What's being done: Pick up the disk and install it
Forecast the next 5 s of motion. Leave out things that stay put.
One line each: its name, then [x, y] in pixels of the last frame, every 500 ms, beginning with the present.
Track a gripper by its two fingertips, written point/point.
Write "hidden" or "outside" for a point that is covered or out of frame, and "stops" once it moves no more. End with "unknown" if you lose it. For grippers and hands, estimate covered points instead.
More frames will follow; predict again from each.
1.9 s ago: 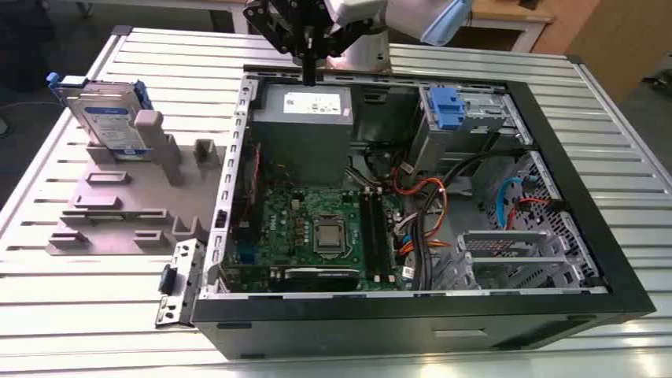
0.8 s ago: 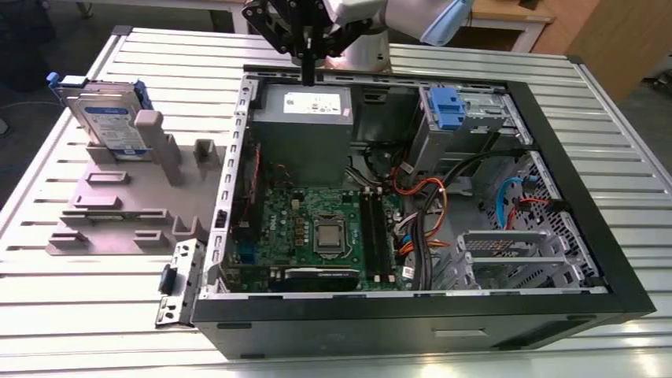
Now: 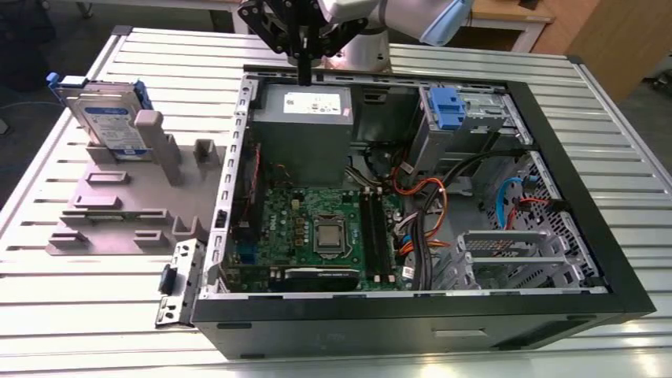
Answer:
gripper: [306, 81]/[305, 81] [305, 81]/[305, 81] [305, 81]/[305, 81] [304, 81]/[304, 81] [292, 81]/[291, 81] [290, 81]/[290, 81] [289, 81]/[288, 81] [285, 80]/[285, 80] stops

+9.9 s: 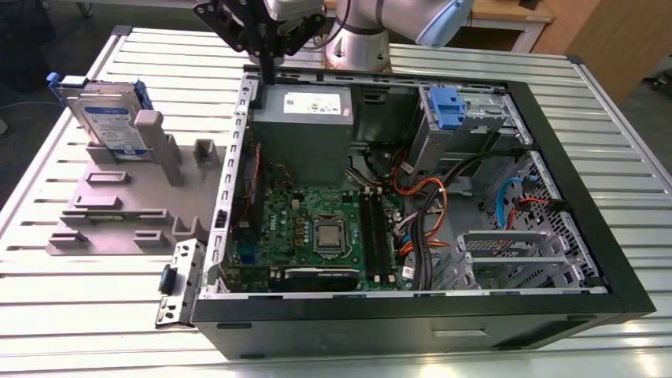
gripper: [271, 80]/[271, 80] [270, 80]/[270, 80] [270, 80]/[269, 80] [267, 81]/[266, 81] [266, 81]/[265, 81] [263, 81]/[263, 81] [260, 82]/[260, 82] [257, 83]/[256, 83] stops

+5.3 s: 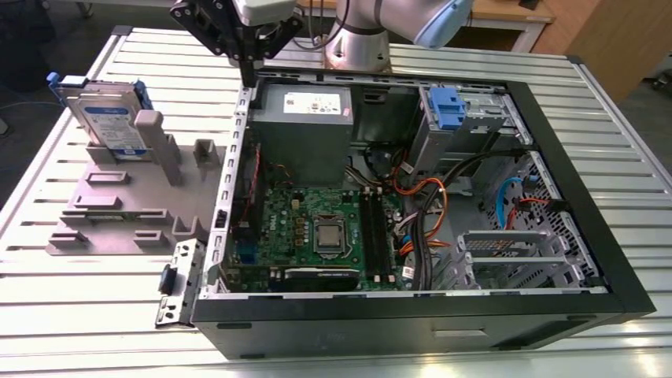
gripper: [252, 83]/[252, 83] [250, 83]/[250, 83] [248, 83]/[247, 83] [246, 82]/[245, 82] [243, 82]/[242, 82] [240, 82]/[239, 82] stops

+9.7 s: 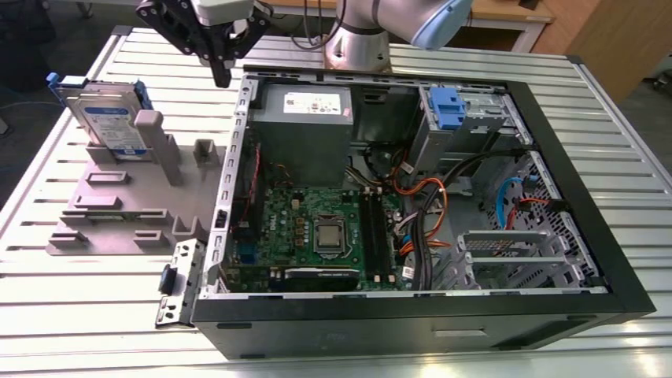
gripper: [225, 83]/[225, 82] [224, 83]/[224, 82] [223, 83]/[222, 82] [222, 83]/[221, 82] [221, 82]/[220, 82] [220, 82]/[220, 82] [219, 83]/[219, 82] [210, 85]/[209, 85] stops

